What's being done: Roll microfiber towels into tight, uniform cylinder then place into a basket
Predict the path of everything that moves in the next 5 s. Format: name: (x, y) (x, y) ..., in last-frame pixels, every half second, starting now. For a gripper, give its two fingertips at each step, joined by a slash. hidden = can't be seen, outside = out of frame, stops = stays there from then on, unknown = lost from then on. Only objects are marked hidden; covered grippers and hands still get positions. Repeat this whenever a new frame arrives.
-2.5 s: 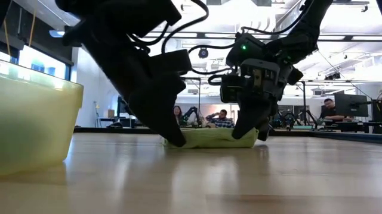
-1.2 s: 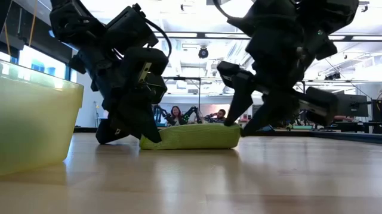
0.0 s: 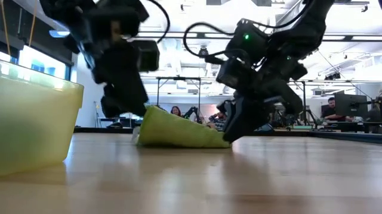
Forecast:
yellow-green microfiber towel: (181, 131) (201, 135) (202, 137) (202, 138) (210, 136) (205, 136) (199, 135) (194, 134) (205, 134) stops
robot's left gripper: (146, 116)/(147, 105) (169, 82)/(168, 77) (184, 130)/(182, 139) (174, 146)/(174, 149) (174, 156)/(174, 156) (174, 154)/(175, 153) (172, 152)/(173, 150) (151, 136)/(151, 129) (176, 100)/(174, 100) (176, 133)/(175, 141) (166, 150)/(167, 151)
robot's right gripper: (230, 152)/(229, 152) (241, 140)/(241, 140) (240, 139)/(240, 139) (241, 138)/(241, 139) (253, 112)/(243, 117) (249, 129)/(236, 122) (243, 150)/(233, 144) (238, 150)/(238, 150) (239, 131)/(239, 132) (237, 139)/(237, 139) (239, 127)/(237, 134)

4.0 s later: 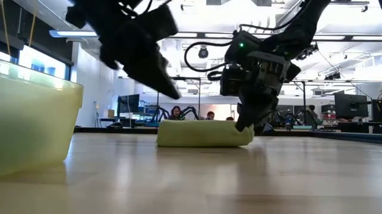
robot's left gripper: (176, 100)/(174, 100) (176, 133)/(175, 141) (166, 150)/(167, 151) (165, 154)/(165, 155) (167, 154)/(167, 154) (169, 154)/(169, 154) (169, 143)/(171, 141) (155, 122)/(156, 119) (175, 120)/(175, 123) (175, 132)/(173, 144) (185, 122)/(182, 136)
robot's right gripper: (239, 131)/(239, 132) (237, 139)/(237, 139) (239, 127)/(237, 134) (253, 93)/(241, 94) (250, 119)/(236, 113) (241, 141)/(230, 130) (242, 151)/(235, 145) (238, 149)/(238, 149) (233, 132)/(233, 132) (234, 131)/(234, 131) (237, 134)/(237, 134)

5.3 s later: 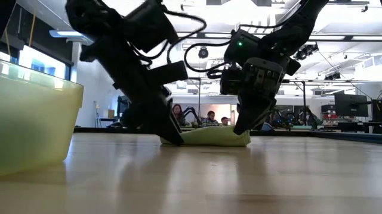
yellow-green microfiber towel: (206, 136) (208, 132) (206, 132) (204, 132) (201, 134) (200, 137) (202, 134) (202, 136) (205, 136) (212, 133) (217, 134)
robot's left gripper: (180, 140)/(180, 147) (174, 152)/(174, 152) (174, 144)/(174, 144) (175, 144)/(176, 143) (176, 143)/(177, 142) (178, 141)/(179, 140) (179, 142)/(180, 140) (180, 141)/(181, 140) (181, 142)/(184, 140) (186, 115)/(187, 108) (190, 117)/(185, 121)
robot's right gripper: (238, 134)/(238, 134) (243, 114)/(238, 121) (256, 111)/(243, 107) (238, 109)/(229, 103) (236, 133)/(222, 122) (237, 148)/(226, 138) (238, 120)/(227, 111) (240, 146)/(229, 136) (244, 146)/(244, 145) (261, 152)/(261, 152) (266, 151)/(265, 152)

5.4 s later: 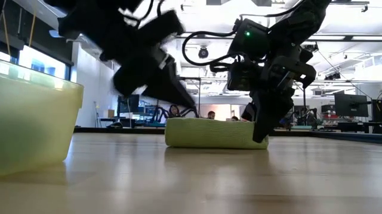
yellow-green microfiber towel: (216, 134) (214, 134) (213, 134) (212, 134) (212, 135) (218, 133) (222, 130) (223, 130) (224, 134) (224, 137) (225, 138)
robot's left gripper: (193, 106)/(193, 111) (184, 123)/(181, 129) (185, 122)/(183, 129) (180, 118)/(174, 124) (180, 131)/(177, 138) (180, 146)/(180, 148) (183, 153)/(184, 151) (183, 154)/(185, 152) (186, 154)/(188, 152) (188, 154)/(190, 152) (190, 132)/(192, 126)
robot's right gripper: (263, 149)/(263, 149) (257, 147)/(257, 147) (256, 146)/(256, 147) (253, 145)/(253, 145) (253, 145)/(253, 145) (256, 142)/(253, 144) (259, 106)/(249, 105) (276, 105)/(269, 98) (243, 94)/(236, 92) (258, 145)/(247, 140) (260, 159)/(259, 158)

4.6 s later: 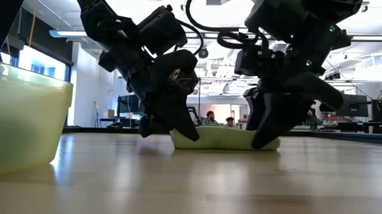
robot's left gripper: (188, 154)/(191, 151) (188, 124)/(189, 116) (193, 117)/(190, 123) (194, 133)/(191, 143) (192, 153)/(193, 154) (192, 157)/(193, 156) (193, 156)/(194, 156) (194, 127)/(193, 127) (227, 118)/(226, 125) (222, 150)/(224, 156) (214, 161)/(214, 162)
robot's right gripper: (258, 148)/(249, 144) (259, 158)/(259, 158) (257, 158)/(257, 158) (256, 157)/(255, 157) (256, 151)/(255, 151) (251, 101)/(248, 104) (248, 144)/(246, 143) (252, 155)/(250, 153) (248, 153)/(246, 151) (248, 152)/(246, 150) (283, 109)/(278, 111)

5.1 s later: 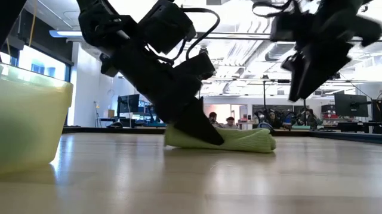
yellow-green microfiber towel: (220, 139) (164, 64) (75, 5) hidden hidden hidden hidden hidden hidden hidden hidden
robot's left gripper: (214, 158)/(214, 158) (192, 81)/(192, 80) outside outside outside outside outside outside outside/(151, 7) (123, 19)/(133, 19) (116, 46)/(124, 43)
robot's right gripper: (295, 101)/(288, 104) (314, 98)/(305, 100) (301, 95)/(295, 98) (301, 90)/(294, 92) (305, 90)/(297, 93) (306, 91)/(298, 94) (306, 91)/(298, 94) (306, 91)/(298, 94) (307, 93)/(299, 96) (308, 95)/(300, 97) (310, 101)/(302, 103)

